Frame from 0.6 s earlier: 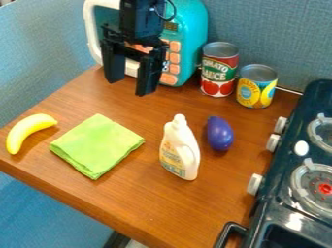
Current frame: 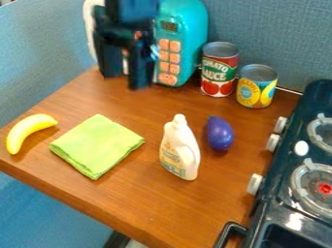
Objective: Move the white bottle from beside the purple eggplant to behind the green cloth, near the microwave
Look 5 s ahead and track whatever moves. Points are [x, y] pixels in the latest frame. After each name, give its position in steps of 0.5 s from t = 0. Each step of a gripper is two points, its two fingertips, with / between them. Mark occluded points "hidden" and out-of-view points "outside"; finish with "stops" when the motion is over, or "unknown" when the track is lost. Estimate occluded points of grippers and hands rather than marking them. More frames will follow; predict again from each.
white plastic bottle: [179, 149] [179, 149] [179, 149] [181, 149] [181, 148] [177, 147] [161, 131] [134, 92] [119, 77] [103, 76] [90, 81]
black robot gripper: [111, 76]/[140, 87] [132, 95]/[161, 112] [154, 114]/[182, 136] [166, 121]/[193, 144] [168, 119]/[192, 139] [165, 119]/[183, 131] [151, 103]/[165, 110] [119, 64]/[134, 68] [103, 53]/[117, 55] [88, 55]/[101, 57] [76, 58]/[92, 63]

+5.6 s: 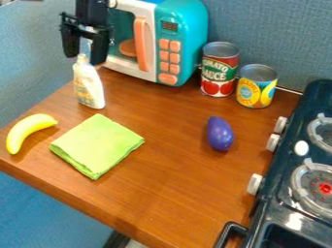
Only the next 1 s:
black robot gripper: [71, 56]/[98, 64] [98, 65]/[125, 77] [148, 95]/[176, 110]

